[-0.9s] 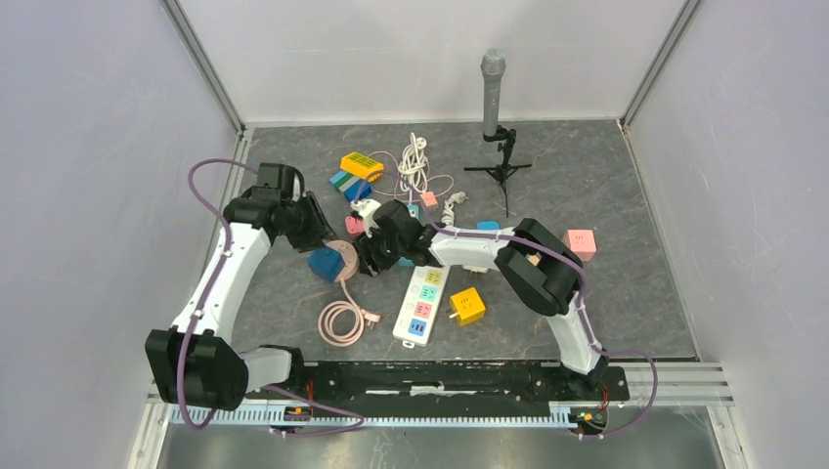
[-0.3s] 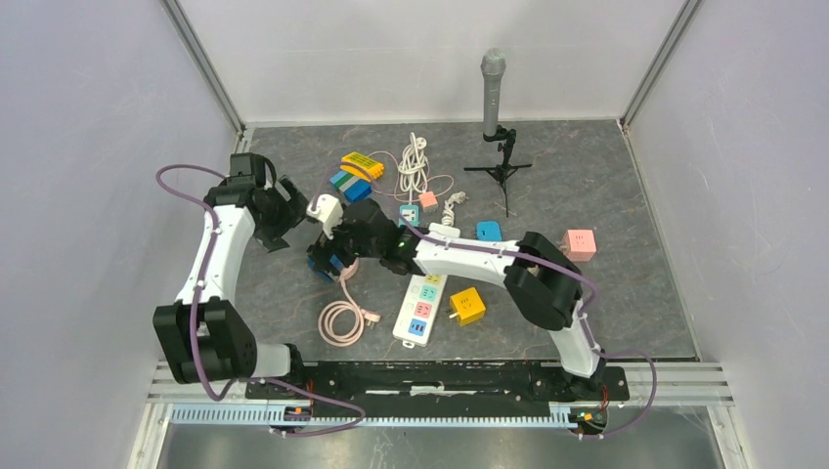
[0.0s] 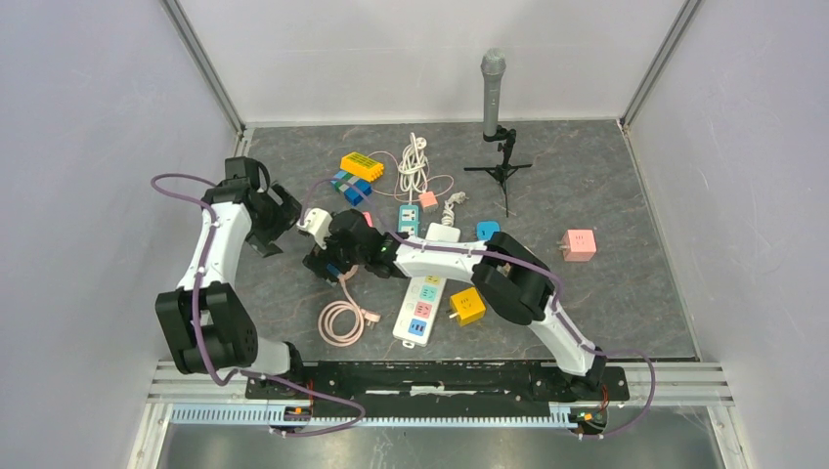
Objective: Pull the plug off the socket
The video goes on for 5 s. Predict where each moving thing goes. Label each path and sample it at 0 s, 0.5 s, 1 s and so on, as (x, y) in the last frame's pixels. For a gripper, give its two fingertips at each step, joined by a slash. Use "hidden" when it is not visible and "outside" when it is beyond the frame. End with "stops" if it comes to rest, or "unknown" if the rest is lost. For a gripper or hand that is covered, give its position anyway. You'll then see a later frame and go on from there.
blue cube plug: (325, 264) (342, 269) (351, 271) (353, 270) (354, 267) (357, 268) (360, 270) stops
round pink socket with cord: (339, 260) (353, 269) (362, 273) (364, 273) (365, 271) (367, 272) (370, 275) stops
robot's left gripper: (282, 248)/(307, 222) (308, 259)/(326, 238) (337, 270)/(348, 258) (342, 273)/(347, 269) (343, 272)/(347, 269) (345, 272)/(349, 269) (348, 272)/(351, 269) (350, 276)/(353, 273) stops
robot's right gripper: (318, 272)/(334, 243) (339, 281)/(347, 259) (350, 287)/(354, 263) (352, 284)/(356, 262) (352, 281)/(356, 260) (354, 281)/(358, 261) (356, 280)/(362, 261) (358, 283)/(363, 263) stops

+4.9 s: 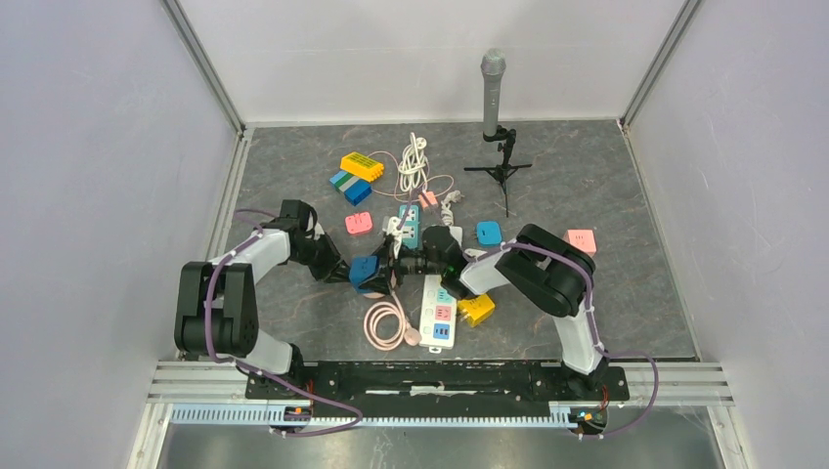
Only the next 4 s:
blue cube plug: (364, 272) (363, 261) (365, 244) (357, 241) (338, 260) stops
robot's left gripper: (353, 279)/(355, 277) (354, 282)/(356, 280) (342, 270)/(349, 265) (292, 252)/(317, 236) (273, 256)/(305, 233) (267, 261)/(300, 238) (266, 254)/(299, 231) (274, 240)/(309, 221) (252, 203)/(291, 185)
robot's right gripper: (357, 285)/(361, 265) (352, 276)/(355, 253) (361, 254)/(368, 231) (346, 250)/(357, 232) (329, 265)/(341, 247) (327, 269)/(342, 245) (335, 251)/(355, 223) (447, 196)/(488, 180) (617, 176)/(673, 193)

